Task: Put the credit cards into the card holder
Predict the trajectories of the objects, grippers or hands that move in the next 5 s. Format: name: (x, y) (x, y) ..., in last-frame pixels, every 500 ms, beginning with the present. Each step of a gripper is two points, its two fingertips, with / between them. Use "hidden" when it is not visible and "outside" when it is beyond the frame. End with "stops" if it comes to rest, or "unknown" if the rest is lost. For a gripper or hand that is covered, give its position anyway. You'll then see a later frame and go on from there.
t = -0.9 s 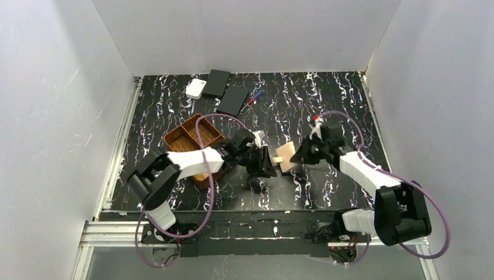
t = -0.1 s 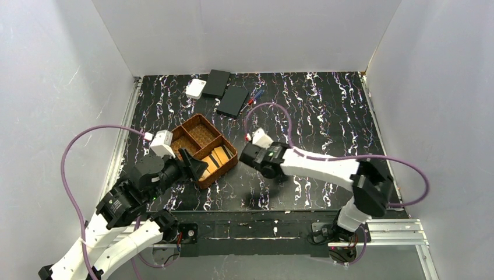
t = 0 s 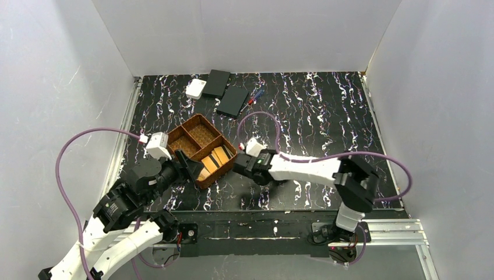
robot's left gripper: (190, 164)/(203, 163) (201, 161)/(214, 159) (255, 169)/(261, 168) (269, 173)/(271, 172) stops
robot's right gripper: (282, 166)/(283, 166) (258, 186)/(271, 176) (283, 170)/(287, 169) (279, 168)/(284, 167) (280, 170)/(282, 169) (278, 169)/(282, 168) (277, 169)/(281, 167) stops

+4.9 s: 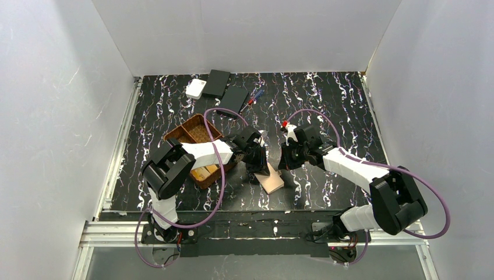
robot's left gripper: (268, 174)/(269, 174) (268, 174)/(269, 173) (268, 174)/(269, 173) (268, 174)/(269, 173) (268, 174)/(269, 173) (268, 174)/(269, 174) (268, 174)/(269, 174) (263, 168)/(265, 168) (251, 158)/(258, 160) (227, 135)/(244, 140) (154, 117)/(178, 128)
robot's right gripper: (279, 167)/(279, 167) (272, 173)/(272, 173) (274, 173)/(274, 173) (273, 172)/(273, 172) (272, 173)/(272, 173) (271, 175)/(271, 175) (269, 178)/(269, 178) (266, 178)/(266, 178) (264, 156)/(271, 157) (282, 124)/(300, 118) (348, 94)/(378, 94)

